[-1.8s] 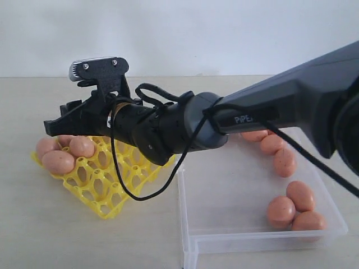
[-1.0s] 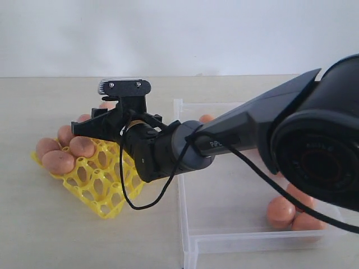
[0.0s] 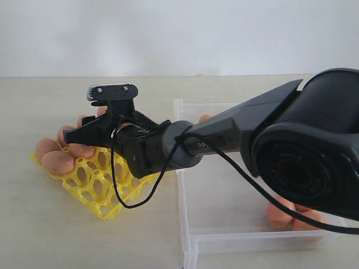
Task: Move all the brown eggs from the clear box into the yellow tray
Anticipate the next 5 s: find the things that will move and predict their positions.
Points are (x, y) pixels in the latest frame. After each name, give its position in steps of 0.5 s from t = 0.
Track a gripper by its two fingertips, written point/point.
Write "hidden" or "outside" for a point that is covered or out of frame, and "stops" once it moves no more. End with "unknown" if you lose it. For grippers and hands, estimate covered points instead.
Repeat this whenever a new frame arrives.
brown egg: hidden hidden (284, 163) (284, 163) (284, 163) (284, 163) (284, 163) (284, 163) (284, 163) (284, 164) (273, 152)
robot's right gripper: (85, 123)/(107, 120) (76, 109)/(107, 105) (70, 104)/(76, 101) (185, 134)/(185, 134) (226, 80)/(226, 80) (312, 64)/(312, 64) (283, 94)/(283, 94) (265, 123)/(282, 120) (267, 145)/(292, 141) (269, 157)/(294, 153) (275, 176)/(296, 172)

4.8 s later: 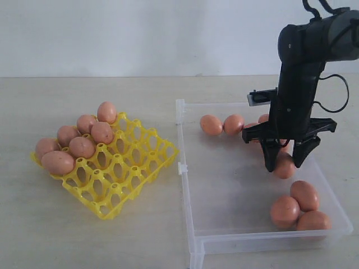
brown egg: (284, 165) (256, 132) (228, 100) hidden (114, 60) (80, 108) (111, 104) (117, 107) (117, 112) hidden hidden
brown egg: (277, 145) (280, 148) (283, 151) (286, 152) (286, 152) (286, 152) hidden hidden hidden hidden hidden
robot's right gripper: (271, 169)/(297, 165) (275, 174)/(295, 169) (225, 111)/(245, 112) (183, 35)/(204, 48) (102, 54)/(121, 61) (63, 109)/(86, 108) (102, 95)/(124, 97) (126, 107)/(144, 112) (106, 113)/(125, 112) (103, 112)/(126, 111) (95, 89)/(110, 88)

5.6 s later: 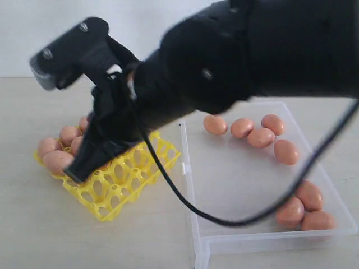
brown egg: (286, 152) (286, 152) (286, 152) (286, 152) (285, 155) (271, 155) (167, 113) (81, 90) (59, 123) hidden hidden
brown egg: (242, 128) (242, 128) (242, 128) (242, 128) (242, 128) (240, 126) hidden (246, 128) hidden (259, 140) hidden
brown egg: (261, 137) (261, 137) (261, 137) (261, 137) (261, 137) hidden hidden hidden hidden (282, 143) (282, 143)
robot's right gripper: (98, 134)/(98, 134) (268, 136)/(273, 133) (274, 148)/(299, 136) (272, 155)/(293, 142) (274, 162)/(291, 150) (258, 159)/(277, 151) (150, 117)/(174, 115) (30, 85)/(56, 91) (59, 149)/(83, 149) (65, 156)/(88, 154) (68, 164)/(91, 162)

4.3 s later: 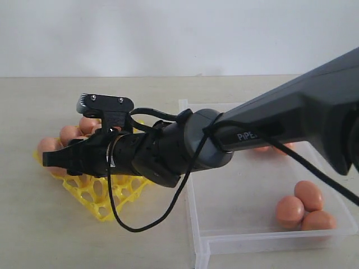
brown egg: hidden hidden (242, 148) (243, 151) (243, 154) (243, 156) (245, 160) (248, 166) (252, 171) (252, 143) (248, 93)
robot's right gripper: (65, 156)/(88, 154) (68, 164)/(91, 162) (67, 165)/(91, 162) (61, 170)/(86, 166) (55, 173)/(89, 165) (51, 164)/(86, 153) (167, 134)/(167, 133) (248, 144)/(248, 144) (246, 150)/(244, 136) (269, 203)/(260, 183) (244, 200)/(246, 186)

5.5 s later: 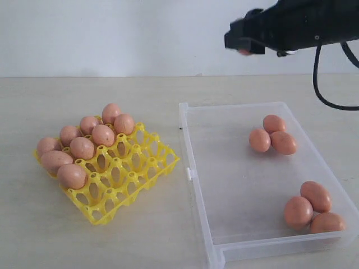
brown egg: (245, 43) (148, 36) (85, 75) (79, 139) hidden hidden hidden (95, 161) stops
robot's right gripper: (230, 36)/(251, 35) outside (56, 126)/(77, 125) (65, 143)/(87, 140) (78, 152)/(98, 147) (80, 160)/(99, 154) (76, 162)/(100, 154) (69, 145)/(94, 136) (73, 95)/(75, 93) (225, 24)/(225, 24) (283, 173)/(301, 168)

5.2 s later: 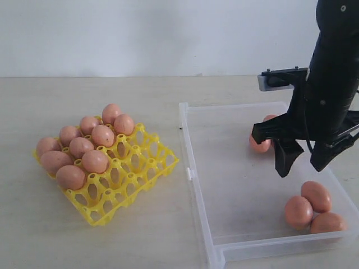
brown egg: (298, 212) (297, 215) (295, 218) (292, 216) (283, 198) (216, 149) (134, 93) (112, 115) hidden hidden hidden
brown egg: (316, 197) hidden hidden hidden (311, 189) stops
robot's right gripper: (281, 172)/(312, 167) (291, 187)/(326, 185) (276, 190)/(309, 192) (276, 221)/(308, 223) (273, 214)/(300, 215) (228, 146)/(251, 144) (116, 97)/(142, 88) (87, 121)/(111, 114) (91, 145)/(113, 136) (100, 147)/(126, 137) (88, 121)/(119, 111)

